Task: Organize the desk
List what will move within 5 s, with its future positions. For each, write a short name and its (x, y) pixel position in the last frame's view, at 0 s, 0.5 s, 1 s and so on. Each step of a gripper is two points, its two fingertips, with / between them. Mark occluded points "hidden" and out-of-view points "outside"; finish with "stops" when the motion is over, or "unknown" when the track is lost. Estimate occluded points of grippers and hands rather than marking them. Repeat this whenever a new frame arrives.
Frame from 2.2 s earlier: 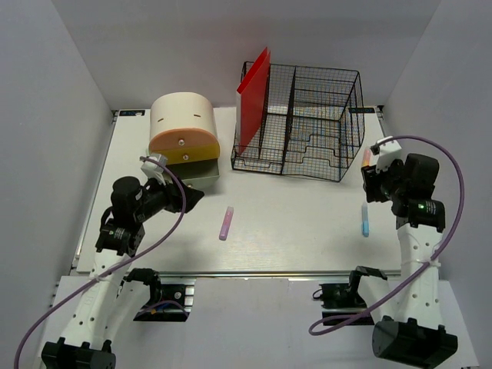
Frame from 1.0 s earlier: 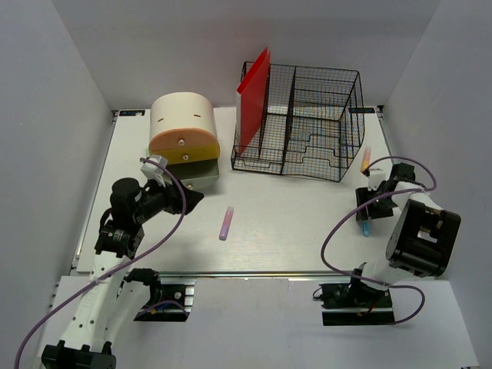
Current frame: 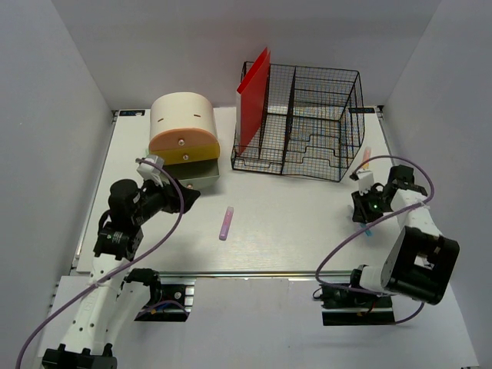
blue highlighter: (360, 221) (299, 191) (224, 153) (191, 165) (192, 171) (188, 173) hidden (190, 173) stops
robot's left gripper: (183, 188)/(199, 191) (170, 186)/(188, 188) (153, 185)/(174, 185) (154, 186)/(175, 186) (155, 187)/(176, 187) (174, 185)/(185, 187) (205, 208)/(218, 208) (218, 215)/(235, 217) (222, 216)/(234, 217) (223, 217)/(233, 219) (226, 217)/(232, 218)
robot's right gripper: (353, 218)/(356, 217) (291, 191)/(292, 188) (216, 156)/(216, 152) (186, 168)/(185, 164) (190, 175)/(189, 166) (197, 162)/(197, 162) (277, 178)/(278, 176) (290, 181)/(290, 181) (296, 179)/(296, 179) (300, 177)/(300, 177) (302, 177)/(302, 177)

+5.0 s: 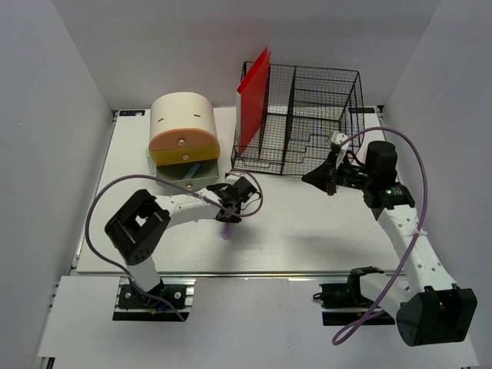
pink highlighter: (228, 223) (222, 190) (197, 168) (192, 170) (188, 172) (191, 171) hidden hidden hidden hidden hidden
robot's left gripper: (225, 217)/(232, 218) (217, 182)/(223, 179) (184, 167)/(186, 161) (180, 167)/(180, 161) (179, 171)/(179, 159) (194, 164)/(205, 157) (210, 182)/(220, 185) (202, 180)/(217, 185) (200, 180)/(215, 185) stops
robot's right gripper: (302, 177)/(302, 177) (303, 177)/(303, 177) (305, 176)/(305, 176) (307, 175)/(307, 175) (309, 177)/(309, 177) (317, 178)/(319, 173) (355, 185)/(355, 185) (366, 191)/(384, 190) (375, 163)/(385, 165) (359, 143)/(371, 145) (359, 157)/(370, 159)

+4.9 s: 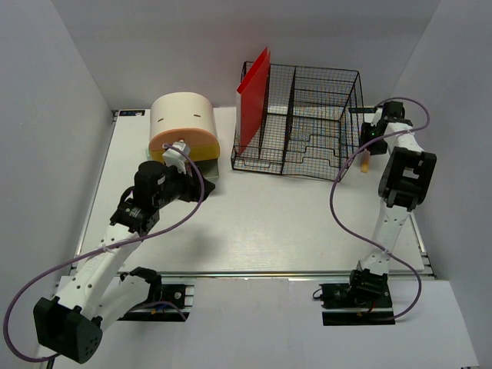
orange highlighter: (366, 159) (366, 159) (369, 159) (388, 156) (370, 158) (296, 178) (224, 170) hidden hidden (192, 170) (192, 170)
robot's left gripper: (198, 181)/(214, 185) (198, 180)/(214, 185) (197, 180)/(213, 184) (194, 181)/(211, 186) (181, 176)/(199, 180) (159, 175)/(179, 174) (127, 184)/(147, 173) (122, 187)/(143, 175) (123, 186)/(144, 175) (142, 180)/(146, 178) (142, 150)/(142, 150)
robot's right gripper: (359, 152)/(370, 154) (361, 158)/(373, 160) (367, 160)/(372, 160) (381, 160)/(386, 160) (376, 163)/(383, 160) (286, 187)/(286, 181) (224, 174)/(224, 168) (188, 172)/(188, 166) (191, 173)/(189, 163) (201, 168)/(201, 168) (267, 195)/(267, 195)

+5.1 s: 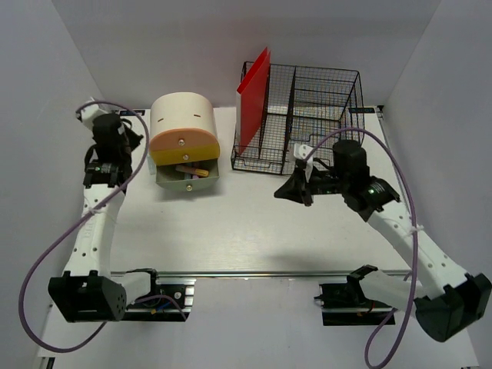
pale green highlighter: (151, 161) (151, 161) (151, 161) (151, 161) (151, 161) (150, 161) (147, 161) (142, 161) (137, 161) (132, 165) (133, 155)
robot's left gripper: (131, 132)/(131, 132) (120, 148)/(129, 134) (133, 159)/(144, 145) (138, 167)/(150, 156) (139, 171)/(152, 160) (138, 170)/(152, 161) (132, 172)/(147, 163) (132, 171)/(143, 165) (133, 170)/(137, 168) (129, 174)/(133, 170) (138, 162)/(141, 158)
robot's right gripper: (273, 195)/(273, 195) (279, 200)/(280, 192) (282, 197)/(284, 189) (282, 196)/(284, 188) (282, 198)/(283, 190) (283, 198)/(284, 190) (283, 198)/(284, 190) (283, 198)/(284, 190) (283, 198)/(284, 191) (285, 198)/(286, 190) (286, 196)/(286, 192)

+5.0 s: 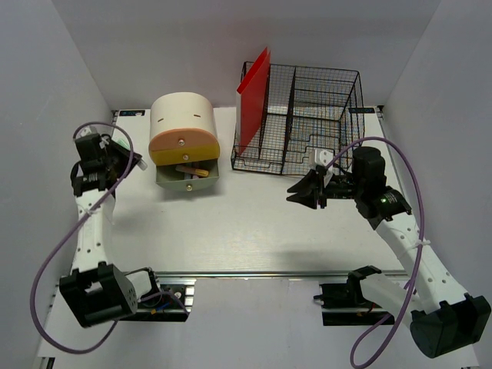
pale green highlighter: (132, 155) (151, 168) (158, 166) (171, 170) (181, 175) (191, 177) (191, 177) hidden hidden hidden hidden
green drawer: (188, 175) (188, 175) (188, 175) (188, 175) (188, 175) (188, 175) (188, 175) (188, 175) (188, 172) (187, 166) (187, 162)
robot's left gripper: (136, 161)/(139, 156) (155, 172)/(156, 167) (162, 169)/(162, 164) (177, 170)/(177, 164) (182, 174)/(183, 156) (184, 159)/(184, 159) (159, 178)/(173, 175) (123, 180)/(146, 170) (118, 182)/(141, 170) stops
robot's right gripper: (286, 197)/(286, 191) (287, 194)/(287, 194) (287, 194)/(287, 194) (288, 193)/(288, 193) (288, 193)/(288, 193) (285, 211)/(284, 207) (236, 211)/(236, 211) (206, 194)/(206, 194) (205, 181)/(205, 181) (198, 172)/(198, 172) (194, 168)/(194, 168)

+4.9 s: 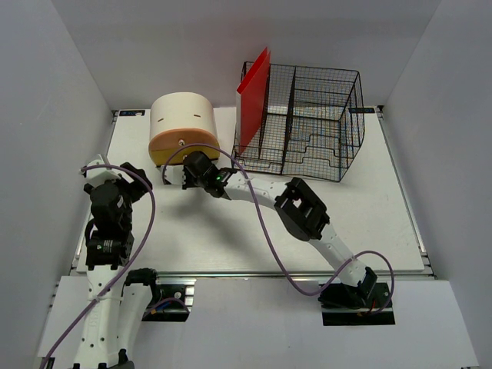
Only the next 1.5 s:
robot's left gripper: (118, 182)/(141, 170) (117, 182)/(140, 170) (129, 177)/(154, 169) (155, 175)/(178, 175)
robot's right gripper: (195, 170)/(195, 170) (194, 167)/(194, 167) (220, 178)/(226, 155) (282, 180)/(301, 159)

